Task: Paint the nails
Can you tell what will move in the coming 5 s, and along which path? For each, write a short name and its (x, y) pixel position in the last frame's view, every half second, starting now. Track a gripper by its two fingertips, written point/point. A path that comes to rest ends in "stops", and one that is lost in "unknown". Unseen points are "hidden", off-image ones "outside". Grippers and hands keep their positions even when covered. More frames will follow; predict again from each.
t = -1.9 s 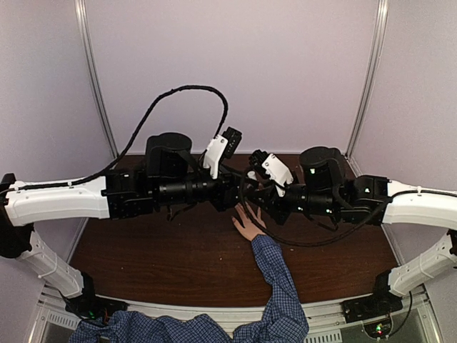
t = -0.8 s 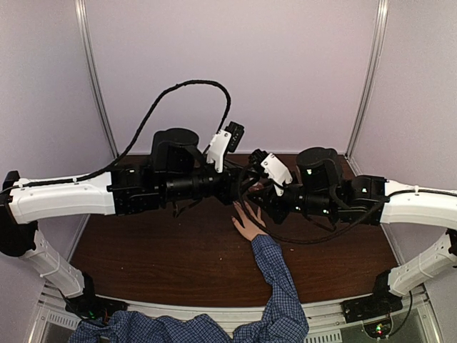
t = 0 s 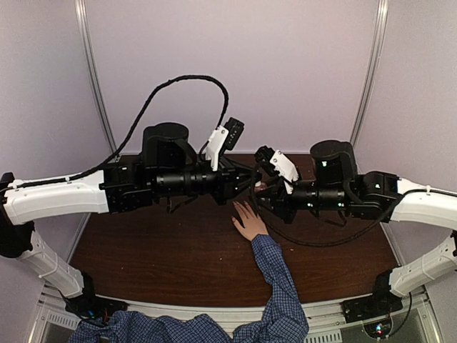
pink nail polish bottle: (260, 189) (260, 203) (262, 219) (261, 214) (260, 180) (261, 179) (260, 179) (261, 180) (256, 187) (256, 205) (255, 210)
white nail polish cap: (257, 179) (259, 190) (263, 203) (262, 199) (260, 167) (258, 168) (257, 169) (257, 169) (254, 175) (254, 191) (255, 193)
robot's left gripper: (257, 175)/(261, 178) (263, 186)/(264, 191) (269, 203)/(267, 208) (267, 197)/(263, 207) (233, 166)/(238, 178) (242, 167)/(252, 176) (253, 163)/(260, 169) (258, 167)/(261, 170) (257, 175)/(259, 178) (259, 191)/(259, 197) (263, 194)/(259, 200)
robot's right gripper: (249, 198)/(253, 192) (250, 213)/(251, 206) (254, 233)/(250, 225) (252, 229)/(249, 221) (250, 190)/(253, 183) (252, 186)/(257, 180) (251, 188)/(256, 182) (251, 188)/(256, 183) (247, 198)/(251, 191) (247, 219)/(246, 212) (247, 225)/(243, 216)

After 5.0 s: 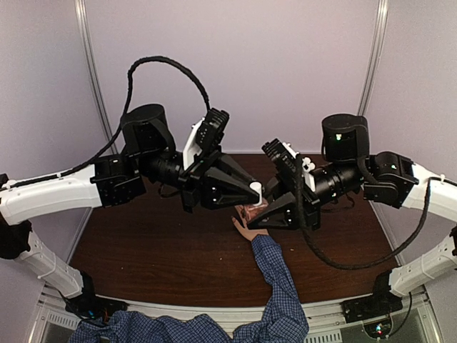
pink nail polish bottle: (256, 210) (254, 202) (254, 191) (255, 179) (256, 170) (258, 170) (261, 174) (258, 195) (256, 211) (253, 213) (247, 215)
white nail polish cap: (256, 193) (253, 187) (253, 177) (252, 167) (253, 158) (255, 158) (258, 163) (257, 182) (256, 198) (251, 201) (244, 204)
robot's left gripper: (263, 194)/(259, 200) (244, 172)/(240, 185) (215, 139)/(223, 150) (241, 160)/(252, 170) (248, 153)/(257, 159) (254, 155)/(258, 157) (258, 160)/(261, 163) (264, 178)/(265, 182) (266, 196)/(265, 201) (242, 173)/(240, 189) (226, 181)/(227, 199)
robot's right gripper: (247, 225)/(243, 216) (244, 215)/(241, 206) (244, 185)/(247, 179) (249, 176)/(254, 171) (248, 179)/(254, 174) (251, 178)/(256, 173) (252, 184)/(257, 178) (251, 204)/(253, 197) (249, 226)/(248, 217) (244, 223)/(244, 214) (239, 223)/(239, 215)

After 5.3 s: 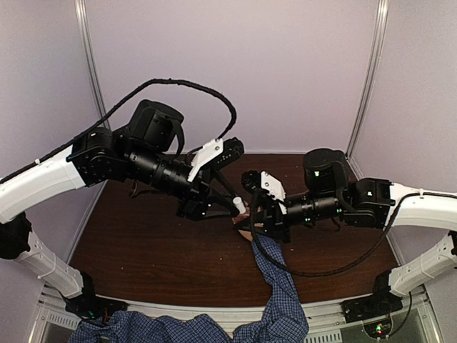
pink nail polish bottle: (243, 217) (241, 216) (238, 215) (221, 197) (200, 194) (196, 202) (199, 209) (200, 213) stops
white nail polish cap: (239, 205) (237, 204) (235, 204) (218, 186) (197, 185) (194, 194) (198, 201) (199, 206) stops
robot's left gripper: (236, 198)/(237, 214) (238, 203)/(239, 211) (237, 203)/(237, 207) (214, 179)/(216, 182) (193, 184)/(196, 186) (193, 194)/(196, 195) (197, 201)/(200, 202) (197, 206)/(200, 207) (194, 207)/(202, 211) (186, 179)/(208, 188) (155, 177)/(179, 180)
robot's right gripper: (236, 226)/(236, 218) (233, 226)/(234, 218) (233, 227)/(234, 218) (241, 238)/(247, 208) (261, 220)/(277, 192) (268, 219)/(285, 193) (268, 220)/(285, 195) (267, 222)/(283, 197) (265, 223)/(282, 198) (267, 213)/(284, 190) (289, 190)/(309, 181)

